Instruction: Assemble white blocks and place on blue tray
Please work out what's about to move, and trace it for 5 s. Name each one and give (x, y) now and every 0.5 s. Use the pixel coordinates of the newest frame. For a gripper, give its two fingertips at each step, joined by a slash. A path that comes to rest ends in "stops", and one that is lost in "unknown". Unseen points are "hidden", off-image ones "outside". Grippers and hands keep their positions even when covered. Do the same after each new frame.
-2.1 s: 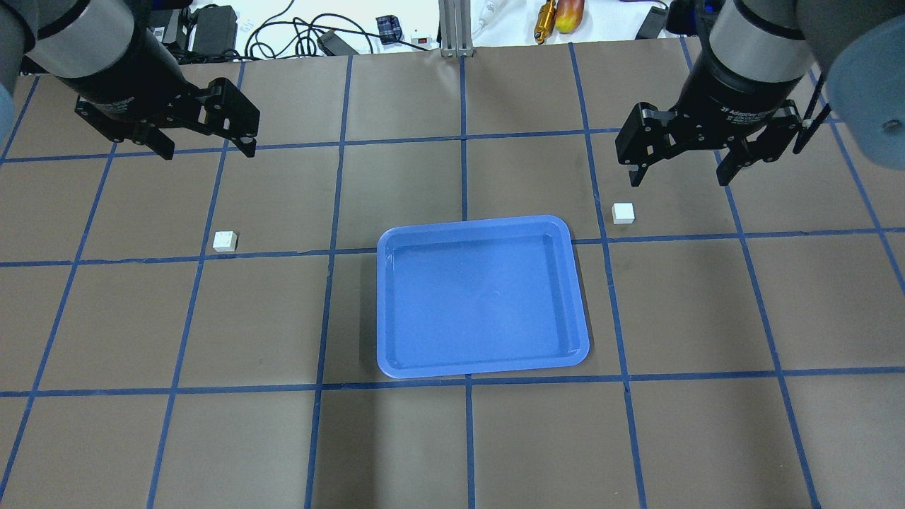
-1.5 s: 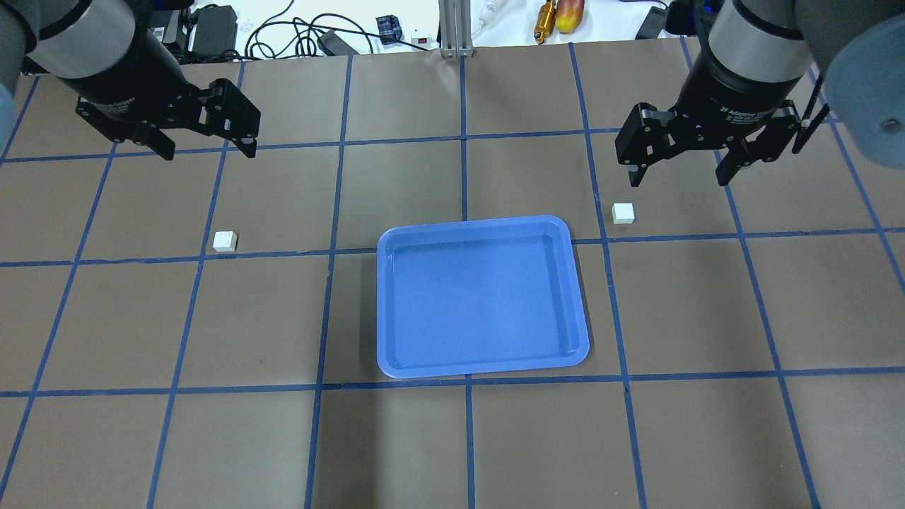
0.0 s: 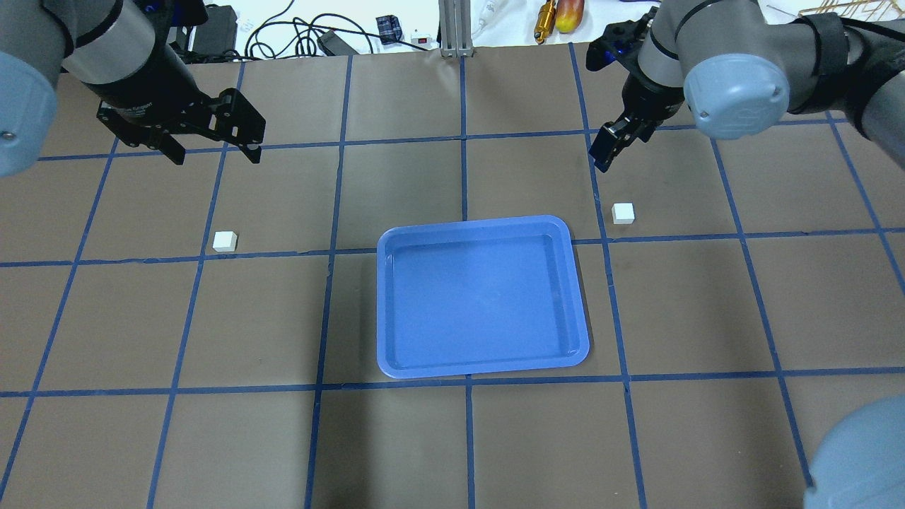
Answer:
white block: (225, 242) (225, 242) (225, 242) (225, 242) (225, 242) (225, 242) (224, 241) (233, 236) (296, 243) (382, 262) (437, 288)
white block: (622, 213) (622, 213) (622, 213) (622, 213) (622, 213) (622, 213) (622, 213) (622, 214) (620, 210) (616, 202) (597, 227)
robot's left gripper: (187, 160)/(256, 158) (192, 184)/(249, 182) (202, 212)/(251, 210) (193, 229)/(240, 226) (201, 240)/(247, 236) (207, 245)/(248, 242) (223, 248)/(240, 246) (221, 243)/(238, 242) (289, 236)/(307, 232) (373, 259)/(393, 255) (432, 296)/(452, 294)
robot's right gripper: (602, 166)/(641, 139) (660, 185)/(675, 147) (702, 209)/(703, 169) (687, 235)/(681, 193) (663, 247)/(657, 207) (649, 236)/(644, 197) (636, 237)/(631, 198) (633, 234)/(628, 202) (630, 220)/(628, 203) (627, 208)/(625, 191) (607, 238)/(604, 219)

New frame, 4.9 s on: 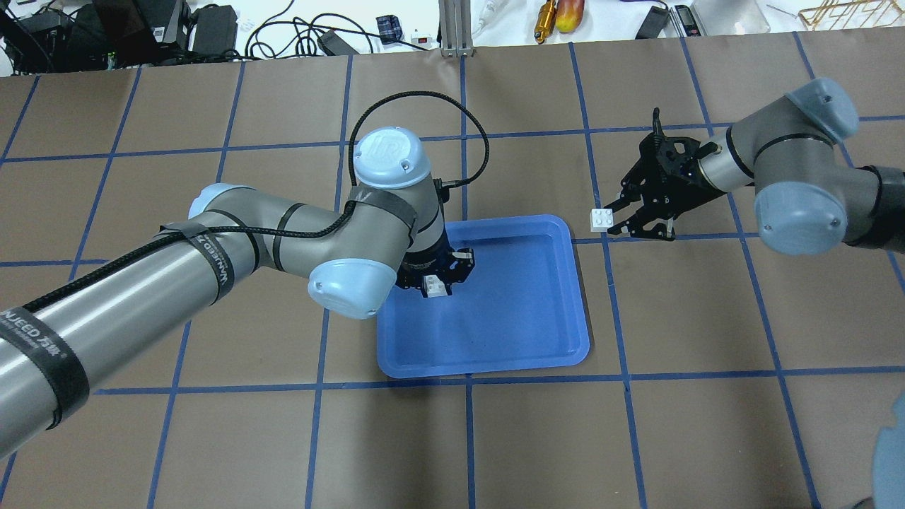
white block: (434, 286) (450, 304) (459, 312) stops
white block: (601, 219) (573, 271) (546, 290) (522, 292) (499, 296) (486, 301) (480, 308) (479, 311) stops
robot's left gripper: (427, 293)/(447, 290) (449, 314)/(468, 311) (436, 318)/(475, 312) (406, 298)/(456, 287) (411, 297)/(435, 291) (436, 312)/(437, 312) stops
robot's right gripper: (611, 229)/(608, 210) (585, 289)/(581, 269) (554, 303)/(550, 282) (534, 298)/(531, 278) (507, 303)/(504, 284) (492, 314)/(489, 294) (489, 318)/(486, 299) (489, 320)/(486, 300) (489, 325)/(486, 301) (492, 312)/(492, 262) (500, 268)/(509, 220)

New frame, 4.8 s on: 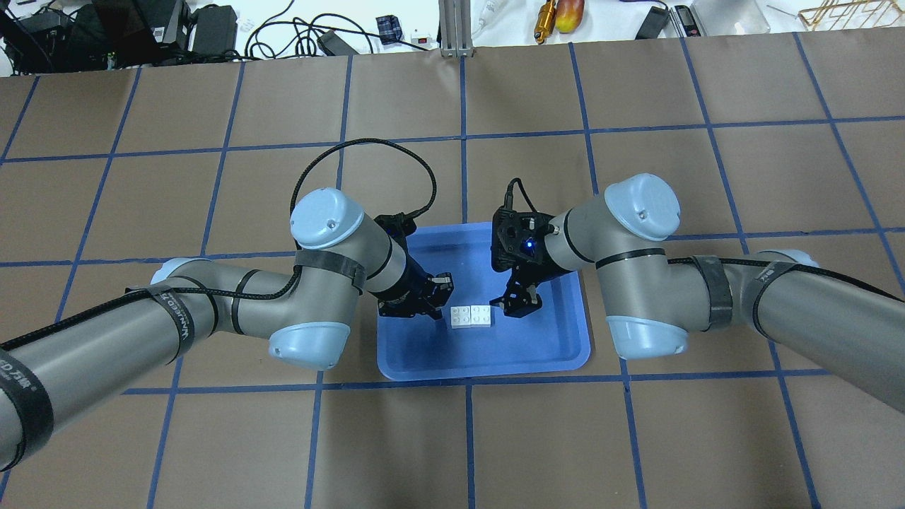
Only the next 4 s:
robot's left gripper: (440, 315)/(440, 315) (446, 320)/(446, 320) (450, 324)/(450, 324) (449, 317)/(449, 316) (442, 294)/(442, 294) (382, 245)/(385, 244) (298, 191)/(303, 190) (224, 163)/(249, 160) (198, 167)/(268, 159)
robot's right gripper: (493, 289)/(498, 239) (521, 235)/(533, 187) (582, 161)/(610, 114) (628, 138)/(685, 103) (631, 105)/(708, 93) (643, 102)/(723, 101) (644, 98)/(725, 99) (647, 89)/(729, 91) (651, 103)/(736, 105)

